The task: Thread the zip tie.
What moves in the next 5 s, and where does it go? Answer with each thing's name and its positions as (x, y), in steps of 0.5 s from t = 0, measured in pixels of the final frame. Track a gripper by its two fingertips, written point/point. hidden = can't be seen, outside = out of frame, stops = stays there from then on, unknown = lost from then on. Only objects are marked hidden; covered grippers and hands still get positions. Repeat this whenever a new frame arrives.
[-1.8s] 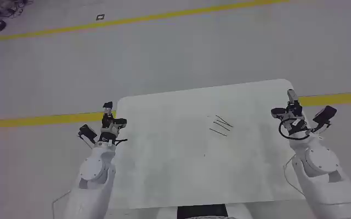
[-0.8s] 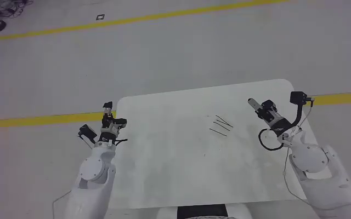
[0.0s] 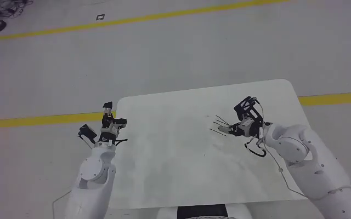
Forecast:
left gripper: (109, 102)/(124, 122) (121, 101)/(134, 120) (133, 103)/(144, 123) (146, 105)/(154, 125) (159, 107)/(164, 127) stops
right gripper: (218, 128)/(231, 128) (218, 128)/(231, 128) (216, 130)/(228, 128) (213, 133)/(225, 127) (211, 135)/(223, 126) (211, 136)/(222, 126) (211, 136)/(222, 126) (216, 132)/(221, 123) (221, 129)/(219, 120) stops

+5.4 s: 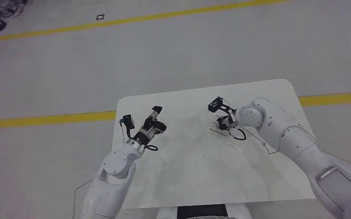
black zip tie: (222, 126) (221, 127) (222, 128) (222, 128) (221, 128) (219, 125) (215, 126) (213, 130) (211, 134) stops
right gripper: (220, 129)/(218, 120) (219, 129)/(217, 121) (218, 127)/(217, 122) (218, 125)/(217, 123) (218, 124)/(217, 122) (216, 120)/(216, 118) (212, 121)/(212, 119) (210, 125)/(210, 124) (208, 130)/(208, 128) stops

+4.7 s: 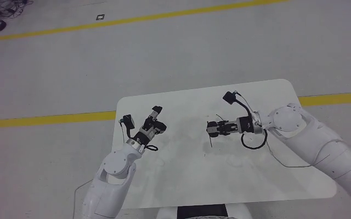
black zip tie: (210, 134) (209, 133) (213, 131) (209, 130) (209, 126) (207, 124) (205, 121) (203, 118) (201, 112) stops
left gripper: (159, 107)/(164, 127) (159, 107)/(164, 127) (159, 107)/(164, 127) (159, 107)/(164, 127) (159, 107)/(164, 127) (160, 107)/(164, 127) (162, 108)/(173, 129) (164, 108)/(184, 131) (170, 112)/(192, 136) (172, 112)/(195, 136) (172, 116)/(193, 134)
right gripper: (207, 130)/(207, 128) (206, 128)/(207, 127) (210, 126)/(210, 125) (206, 125)/(207, 124) (207, 121)/(207, 120) (204, 119)/(205, 118) (203, 116)/(203, 116) (202, 113)/(202, 113) (200, 108)/(201, 109) stops

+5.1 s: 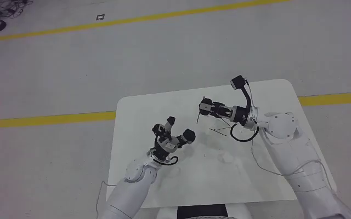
black zip tie: (200, 110) (200, 109) (199, 108) (196, 110) (196, 111) (195, 112) (195, 112) (194, 112) (194, 111) (193, 108) (189, 109)
left gripper: (172, 117)/(192, 134) (174, 115)/(193, 131) (191, 121)/(196, 131) (191, 116)/(197, 128) (191, 114)/(197, 125) (191, 113)/(197, 123) (191, 111)/(196, 121) (191, 112)/(195, 118) (191, 113)/(193, 116) (190, 113)/(191, 114) (185, 114)/(186, 115)
right gripper: (200, 106)/(200, 107) (199, 106)/(200, 107) (199, 103)/(200, 104) (196, 106)/(197, 107) (196, 106)/(197, 108) (196, 107)/(197, 108) (196, 108)/(196, 109) (195, 107)/(196, 108) (195, 107)/(196, 108) (196, 102)/(201, 105) (206, 100)/(214, 103)

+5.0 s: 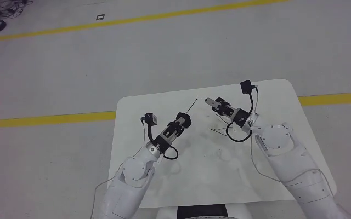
black zip tie: (189, 109) (188, 111) (190, 111) (189, 112) (190, 116) (192, 119) stops
left gripper: (185, 114)/(186, 115) (184, 115)/(185, 116) (186, 116)/(187, 117) (184, 116)/(186, 118) (185, 119)/(186, 120) (188, 123)/(189, 124) stops
right gripper: (206, 100)/(214, 103) (207, 100)/(216, 102) (207, 100)/(216, 102) (210, 99)/(216, 104) (216, 96)/(216, 111) (214, 99)/(213, 118) (214, 98)/(210, 123) (209, 100)/(206, 120) (204, 106)/(203, 117) (203, 110)/(203, 115) (204, 111)/(203, 114)

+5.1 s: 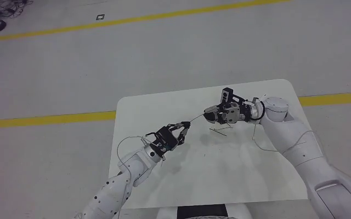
black zip tie: (194, 119) (194, 118) (195, 117) (199, 112) (203, 108) (204, 108) (203, 110) (205, 110) (205, 111) (206, 117) (207, 122)
left gripper: (189, 122)/(190, 123) (189, 122)/(190, 123) (187, 120)/(192, 125) (180, 113)/(199, 136) (183, 115)/(205, 141) (184, 115)/(207, 141) (184, 114)/(206, 140) (181, 115)/(205, 138) (183, 117)/(206, 138) (186, 120)/(206, 136) (189, 123)/(207, 135)
right gripper: (204, 111)/(203, 114) (204, 113)/(204, 114) (204, 113)/(204, 114) (207, 109)/(207, 110) (211, 105)/(211, 107) (212, 105)/(213, 107) (212, 107)/(212, 108) (213, 108)/(213, 109) (213, 109)/(214, 110) (214, 115)/(215, 116) (215, 119)/(216, 120)

